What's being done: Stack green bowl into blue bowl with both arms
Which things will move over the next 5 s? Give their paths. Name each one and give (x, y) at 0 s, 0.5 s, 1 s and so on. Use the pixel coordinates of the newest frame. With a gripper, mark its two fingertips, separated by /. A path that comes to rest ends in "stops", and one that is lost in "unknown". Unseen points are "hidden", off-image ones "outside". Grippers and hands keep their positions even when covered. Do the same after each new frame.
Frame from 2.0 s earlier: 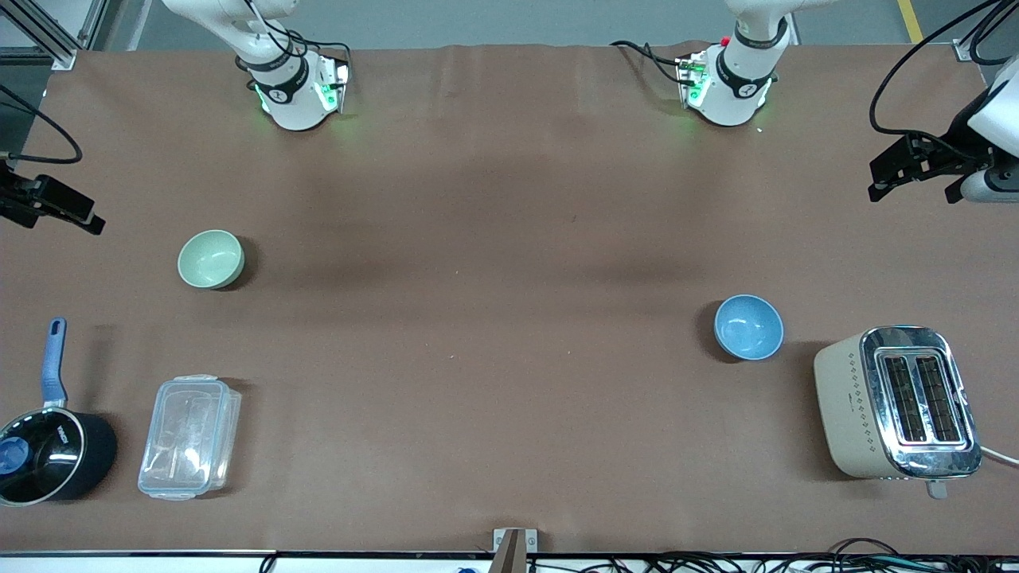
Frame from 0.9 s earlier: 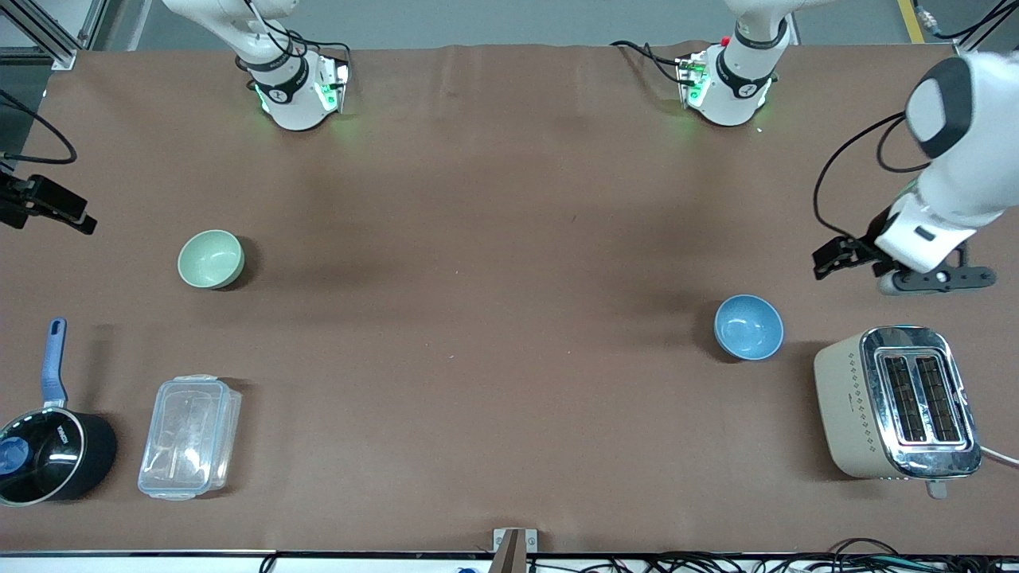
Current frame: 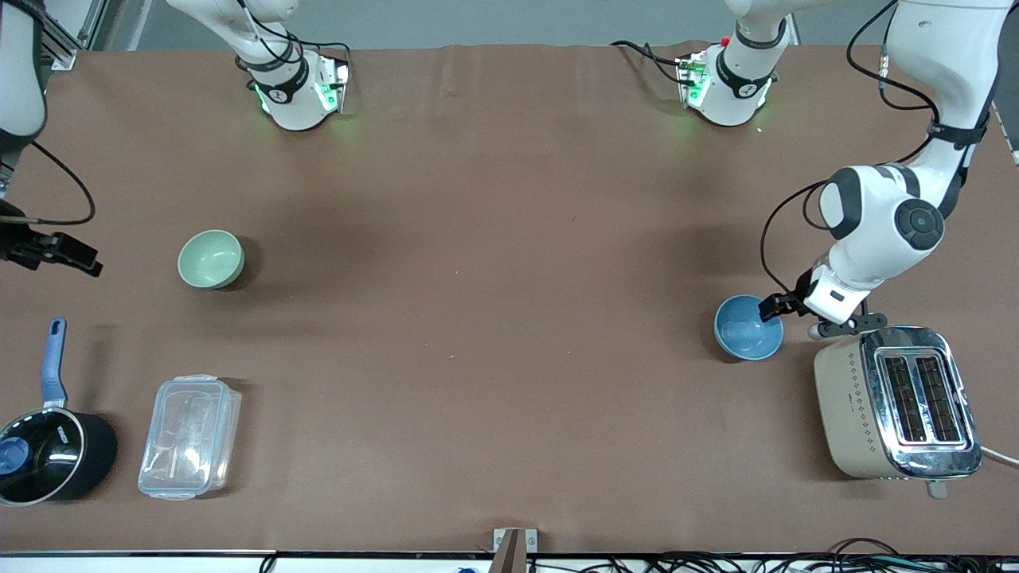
blue bowl: (748, 326) (748, 326) (742, 323) (705, 326) (601, 311) (507, 292) (476, 290) stops
green bowl: (210, 258) (210, 258) (210, 258) (210, 258) (210, 258) (210, 258) (210, 258) (211, 263) (200, 266) (245, 269) (345, 275)
robot's left gripper: (765, 319)/(798, 313) (762, 318)/(783, 315) (772, 320)/(774, 319) (748, 322)/(750, 322) (625, 304)/(627, 304) (536, 285)/(537, 284) (503, 283)/(506, 282) (501, 284)/(505, 282) (500, 295)/(530, 285) (620, 317)/(671, 295) (752, 302)/(809, 280)
robot's right gripper: (40, 265)/(97, 271) (74, 278)/(124, 282) (96, 276)/(142, 278) (133, 268)/(175, 271) (158, 262)/(197, 264) (165, 262)/(201, 264) (175, 263)/(197, 264) (185, 263)/(187, 263) (161, 267)/(163, 267) (209, 275)/(211, 275) (322, 275)/(324, 274)

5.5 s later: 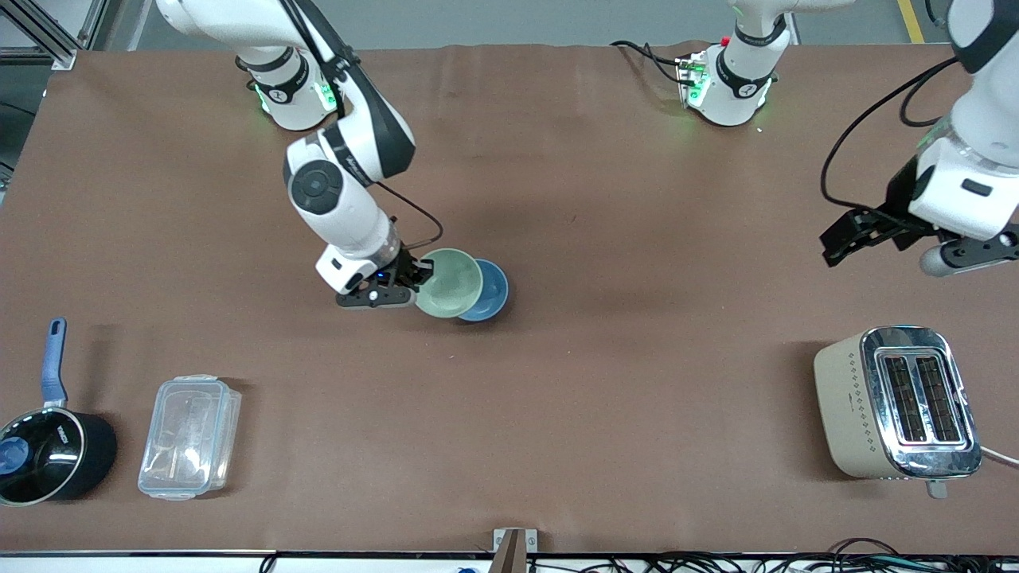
green bowl: (447, 282) (472, 287) stops
robot's left gripper: (831, 261)/(895, 245) (866, 216)/(932, 207) (867, 209)/(932, 200) (867, 209)/(933, 200) (867, 208)/(933, 199) (866, 208)/(932, 199) (864, 208)/(930, 199) (862, 206)/(929, 198) (859, 205)/(926, 197) (857, 200)/(924, 194) (837, 190)/(904, 187)
robot's right gripper: (413, 287)/(415, 287) (440, 293)/(443, 293) (445, 290)/(447, 290) (445, 290)/(447, 290) (431, 291)/(458, 289) (377, 309)/(422, 310) (271, 303)/(321, 311) (191, 290)/(246, 300) (95, 266)/(157, 273) (49, 213)/(116, 216) (3, 197)/(73, 203)

